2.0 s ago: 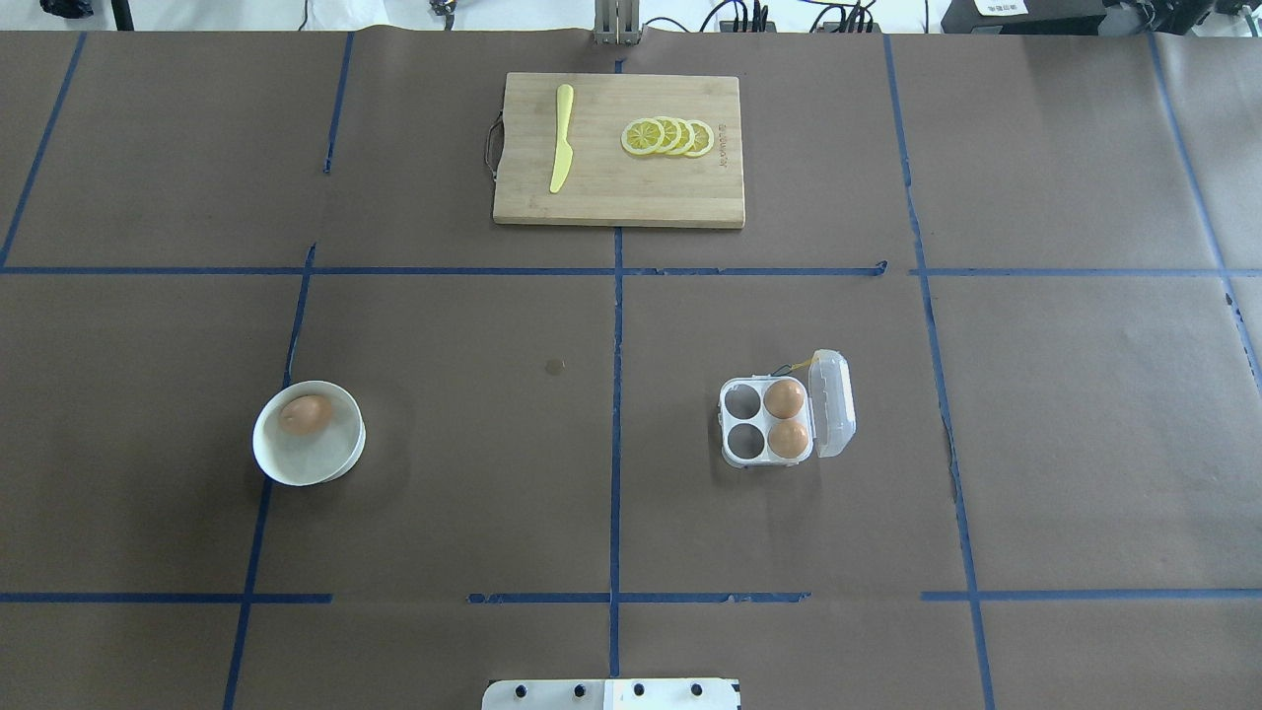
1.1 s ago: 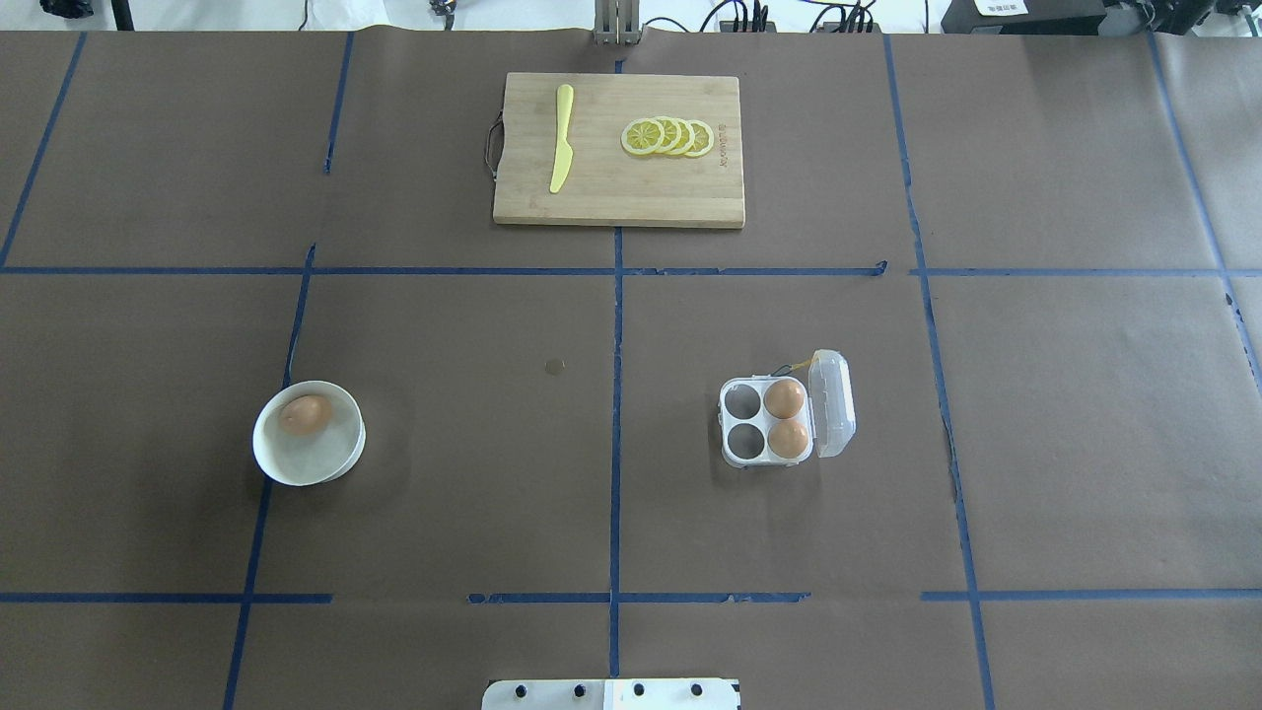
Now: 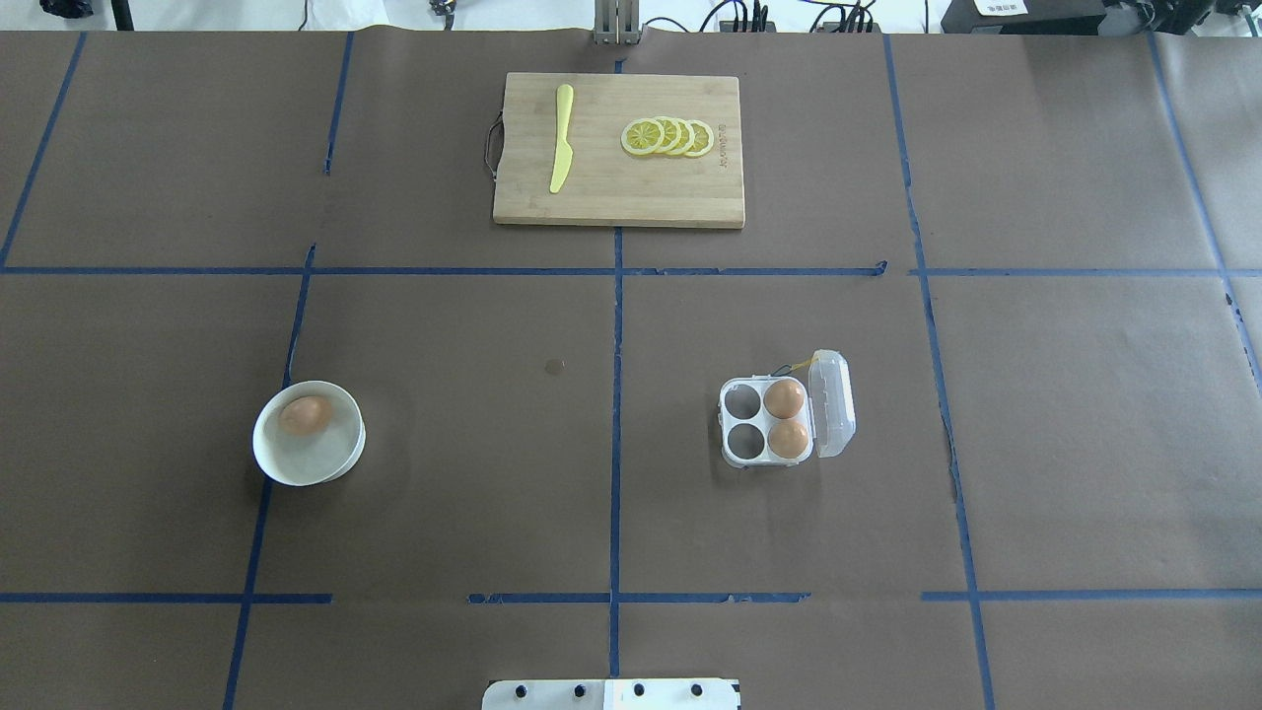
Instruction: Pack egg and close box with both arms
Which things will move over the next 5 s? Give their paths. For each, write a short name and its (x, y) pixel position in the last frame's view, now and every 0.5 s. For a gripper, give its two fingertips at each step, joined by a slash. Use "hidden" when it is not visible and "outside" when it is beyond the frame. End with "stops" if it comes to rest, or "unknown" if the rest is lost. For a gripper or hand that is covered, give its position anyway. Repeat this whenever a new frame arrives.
brown egg: (306, 414) (306, 414) (306, 414) (306, 414) (306, 414) (309, 412) (315, 412) (327, 415) (334, 416) stops
robot's left gripper: outside (93, 204)/(140, 249) (219, 293)/(262, 335) (265, 357)/(306, 400) (287, 388)/(321, 426) (293, 396)/(324, 430) (296, 403)/(326, 436) (306, 410)/(332, 441) (326, 408)/(354, 439) stops

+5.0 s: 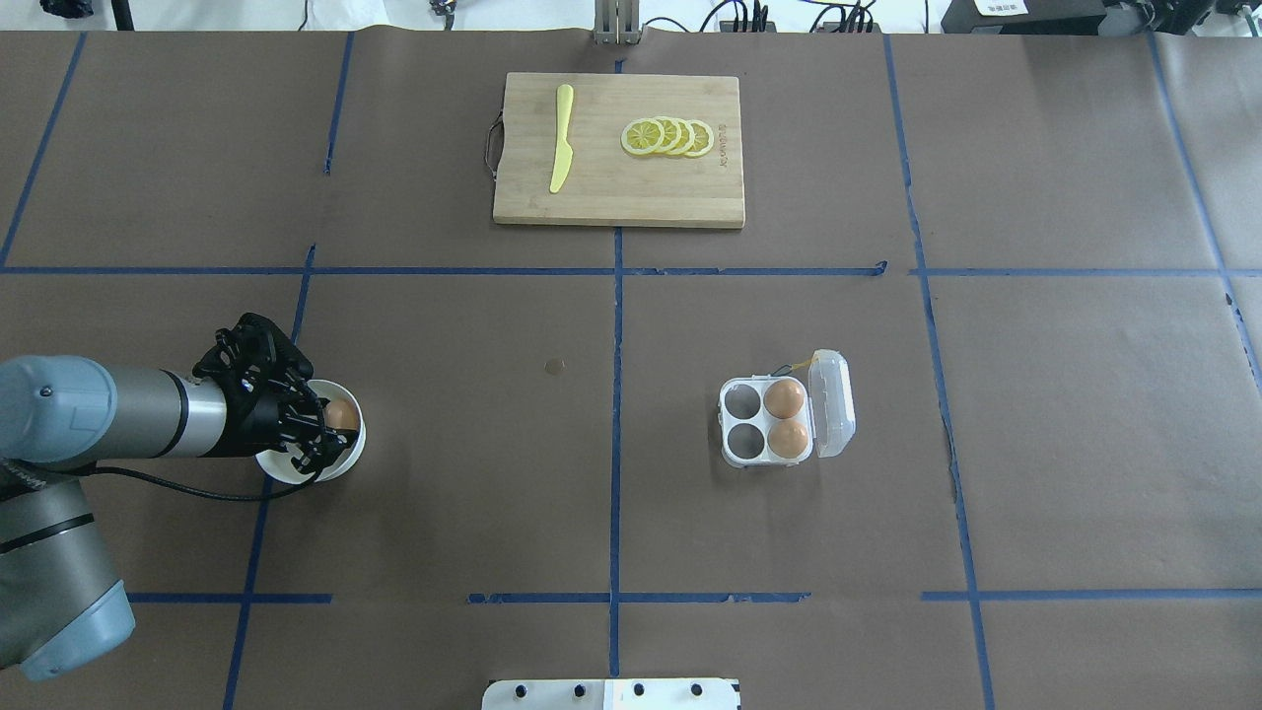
brown egg: (337, 416) (329, 410) (318, 399) (389, 364) (491, 319) (590, 334) (688, 377) (726, 384) (763, 391) (750, 398) (741, 406)
robot's left gripper: (329, 410)/(354, 438) (326, 406)/(350, 435) (307, 397)/(331, 427) (368, 354)/(392, 385) (482, 310)/(506, 343) (579, 322)/(602, 358) (676, 363)/(702, 400) (738, 381)/(764, 419) (752, 378)/(780, 414) (737, 384)/(764, 420) (730, 391)/(756, 428)

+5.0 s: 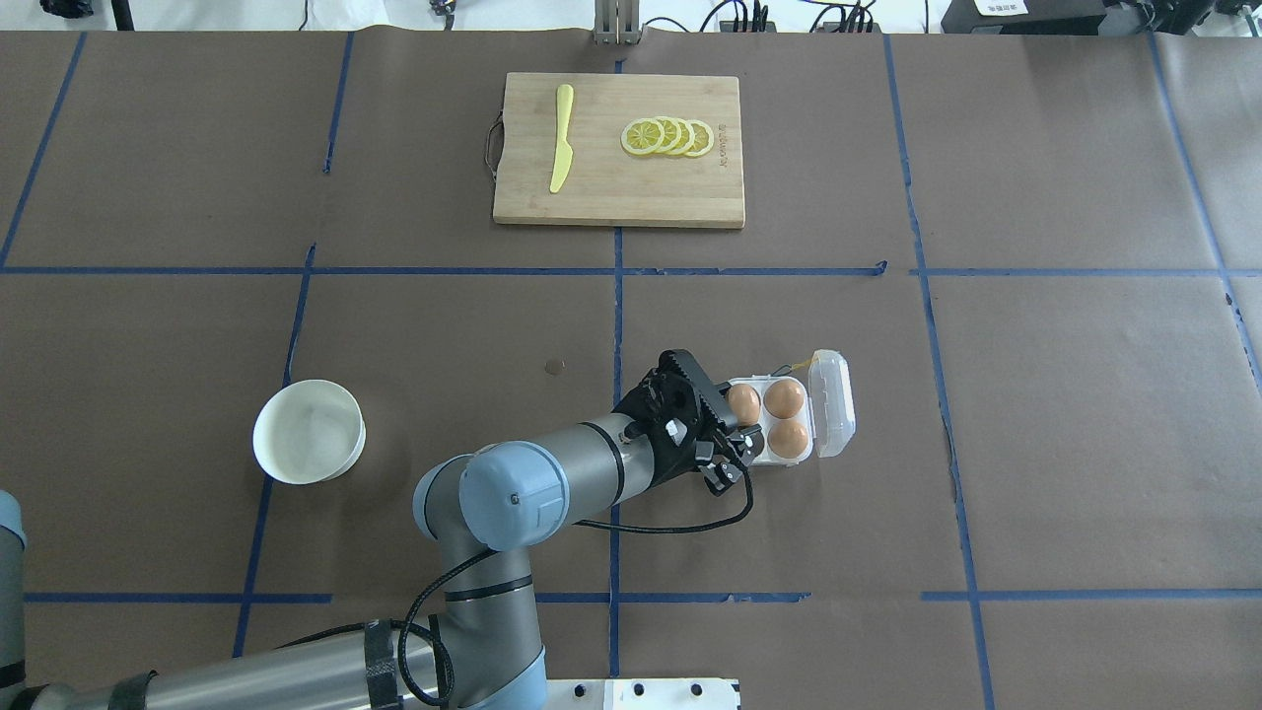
brown egg: (741, 406) (746, 424) (749, 437) stops
robot's left gripper: (730, 391)/(756, 428) (734, 394)/(762, 433) (727, 387)/(768, 444) (734, 369)/(780, 434) (671, 309)/(721, 373) (466, 214)/(524, 273) (221, 144)/(293, 188) outside/(46, 178) outside outside outside
robot's right gripper: outside outside outside outside outside outside outside outside outside outside (1194, 327)/(1218, 330)

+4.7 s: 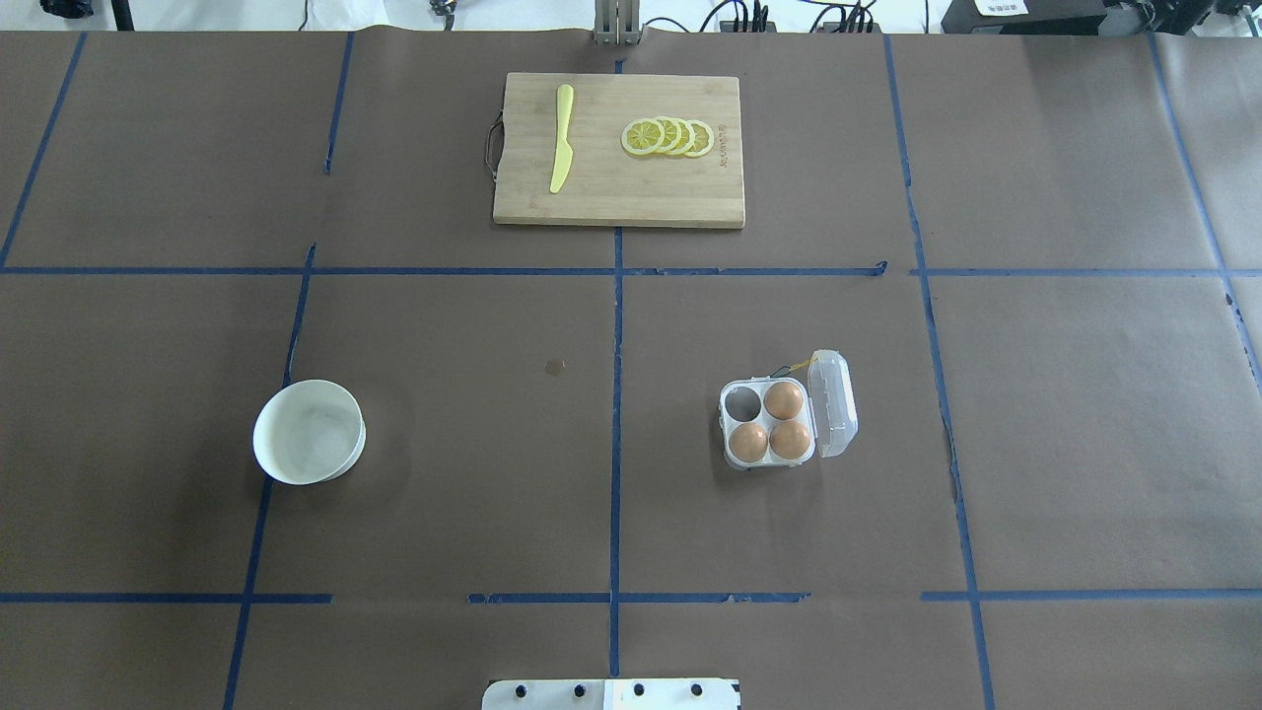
robot's right gripper: outside (1138, 345)/(1145, 346) (970, 348)/(970, 348) (839, 379)/(839, 379) (822, 373)/(822, 373) (914, 346)/(914, 346) (1121, 338)/(1125, 338) outside outside outside outside

